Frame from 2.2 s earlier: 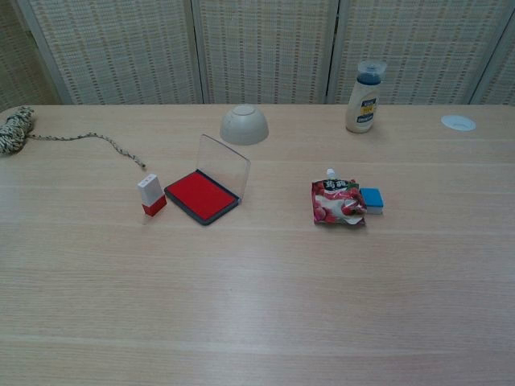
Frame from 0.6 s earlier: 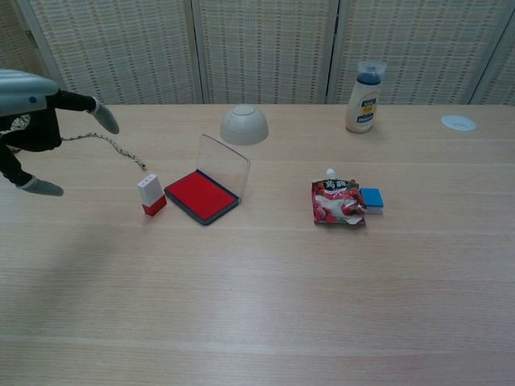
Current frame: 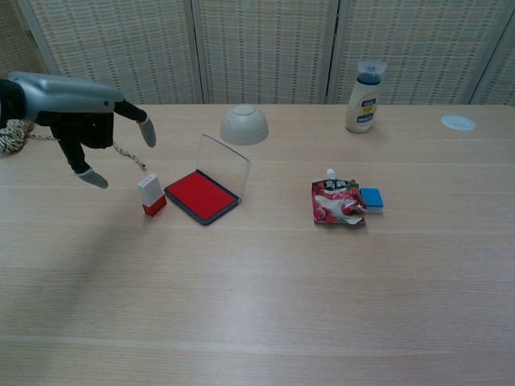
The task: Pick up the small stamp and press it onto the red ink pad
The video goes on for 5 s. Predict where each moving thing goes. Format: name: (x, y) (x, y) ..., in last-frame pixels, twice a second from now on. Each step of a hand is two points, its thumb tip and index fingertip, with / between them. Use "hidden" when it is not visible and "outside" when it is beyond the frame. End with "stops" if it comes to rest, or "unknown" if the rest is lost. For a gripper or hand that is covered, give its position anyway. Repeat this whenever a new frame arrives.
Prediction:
small white and red stamp: (152, 195) (152, 195) (152, 195) (152, 195) (152, 195) (151, 195) (148, 194) (147, 185) (155, 171) (185, 166) (192, 171)
silver and black robot hand: (106, 186)/(152, 145) (130, 194)/(165, 165) (142, 191)/(170, 169) (146, 194)/(170, 175) (144, 196)/(164, 179) (143, 196)/(160, 180) (140, 195)/(156, 179) (138, 186)/(154, 170) (146, 172)/(162, 156) (178, 166)/(193, 151) (187, 171)/(201, 156)

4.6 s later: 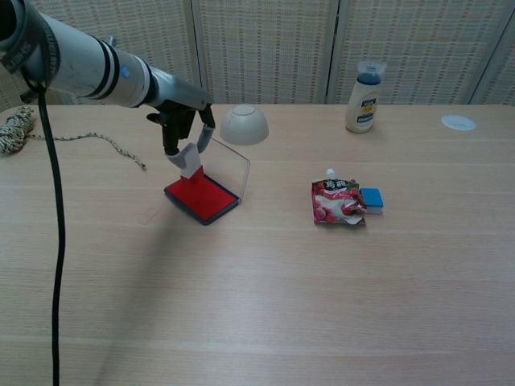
small white and red stamp: (191, 165) (193, 172) (195, 179) (196, 185) (193, 187) (188, 182) (165, 171) (156, 185) (157, 198) (157, 208) (155, 213)
silver and black robot hand: (184, 166)/(199, 150) (187, 172)/(201, 158) (190, 179)/(204, 165) (191, 185)/(205, 172) (189, 187)/(203, 174) (182, 183)/(197, 169) (157, 174)/(173, 157) (149, 188)/(163, 169) (150, 201)/(163, 182) (150, 211)/(163, 192) (147, 216)/(162, 198)

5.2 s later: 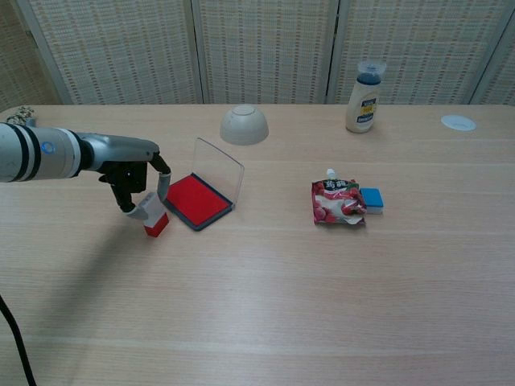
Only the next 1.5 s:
silver and black robot hand: (146, 217)/(161, 199) (141, 215)/(176, 171) (84, 191)/(118, 120) (10, 166)/(32, 72)

